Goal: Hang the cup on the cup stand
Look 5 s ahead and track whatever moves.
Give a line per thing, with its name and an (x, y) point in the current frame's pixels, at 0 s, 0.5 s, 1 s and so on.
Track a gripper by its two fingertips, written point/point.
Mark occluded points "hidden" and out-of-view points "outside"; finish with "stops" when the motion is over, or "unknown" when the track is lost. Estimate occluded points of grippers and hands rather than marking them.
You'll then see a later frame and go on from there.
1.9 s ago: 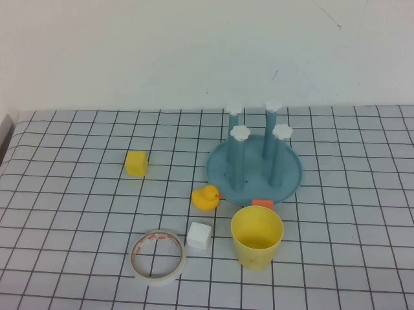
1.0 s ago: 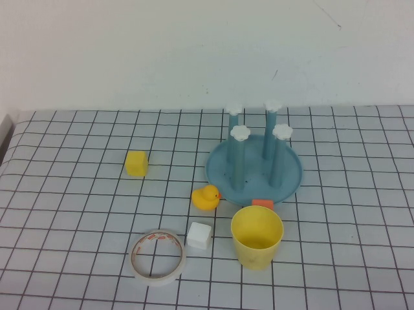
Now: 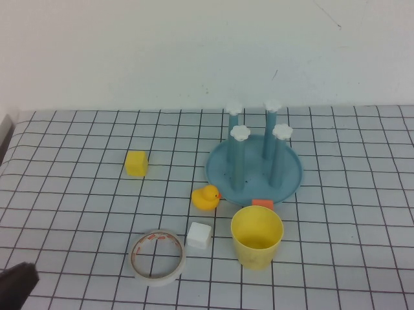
yellow cup: (257, 237) (257, 237) (257, 237) (257, 237) (257, 236) (257, 224) (246, 195) (246, 129) (254, 92) (260, 94) (262, 94)
robot's left gripper: (27, 272)/(27, 272) (91, 179)/(91, 179) (210, 193)/(210, 193) (222, 201)/(252, 225) (234, 228)/(249, 238) (248, 207)/(249, 207) (232, 169)/(232, 170) (226, 103)/(227, 104) (225, 63)/(226, 64) (234, 66)/(235, 67) (234, 66)/(235, 67)
robot's right gripper: outside outside outside outside outside outside outside outside outside (360, 69)/(347, 118) (303, 44)/(305, 90)

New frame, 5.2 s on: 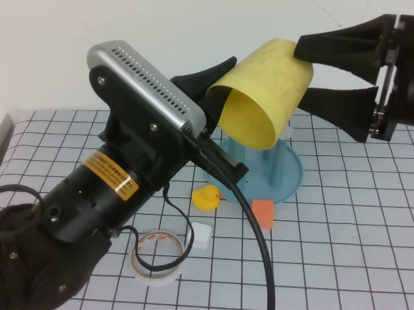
yellow cup: (262, 94) (252, 86) (254, 89) (256, 92) (267, 57) (280, 55) (253, 65) (233, 78) (231, 82) (233, 84) (232, 98)
robot's left gripper: (234, 66)/(235, 67) (231, 58)/(232, 59) (233, 62)/(233, 62) (228, 63)/(241, 73) (205, 70)/(242, 101) (147, 179)/(148, 180) (84, 226)/(84, 226) (60, 225)/(60, 225) (54, 219)/(54, 220) stops
robot's right gripper: (295, 49)/(298, 96) (252, 27)/(260, 77) (247, 39)/(255, 81) (246, 39)/(255, 80) (253, 0)/(270, 26) (265, 32)/(296, 20) (228, 53)/(254, 36) (210, 71)/(233, 53) (214, 75)/(238, 60) (211, 77)/(235, 62) (208, 80)/(235, 66)

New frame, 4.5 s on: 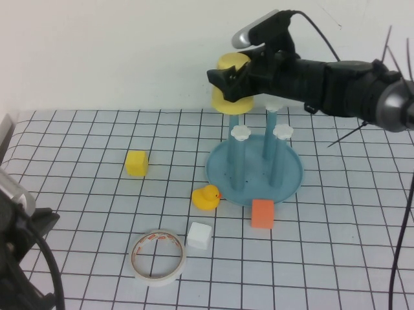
yellow cup: (233, 84) (232, 98) (232, 112) (232, 123) stops
robot's left gripper: (54, 219)/(54, 220) (52, 220)/(52, 220) (48, 226)/(48, 226) (22, 225)/(22, 225) outside outside outside stops
robot's right gripper: (211, 77)/(235, 62) (208, 80)/(235, 66) (203, 80)/(233, 68) (206, 60)/(234, 52) (262, 26)/(262, 26) (381, 63)/(382, 62) outside outside outside outside outside

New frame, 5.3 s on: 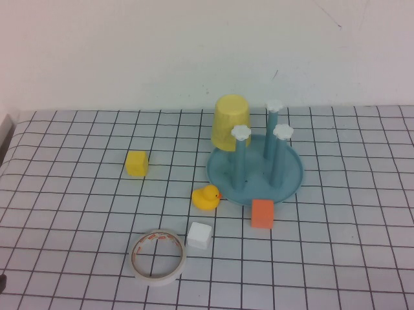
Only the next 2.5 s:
robot's left gripper: outside outside outside outside (0, 293)/(0, 293) outside

